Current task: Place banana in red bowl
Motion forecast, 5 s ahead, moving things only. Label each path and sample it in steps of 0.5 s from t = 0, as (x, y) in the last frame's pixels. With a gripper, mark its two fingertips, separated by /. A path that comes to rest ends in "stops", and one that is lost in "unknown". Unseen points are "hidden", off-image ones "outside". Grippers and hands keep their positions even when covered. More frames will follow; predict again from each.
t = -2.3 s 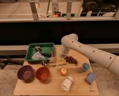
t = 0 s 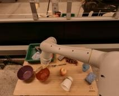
pale yellow banana: (39, 69) (40, 71) (41, 73) (41, 75) stops
robot's right gripper: (44, 69)/(41, 66) (46, 72)/(40, 64) (47, 73)/(39, 63) stops

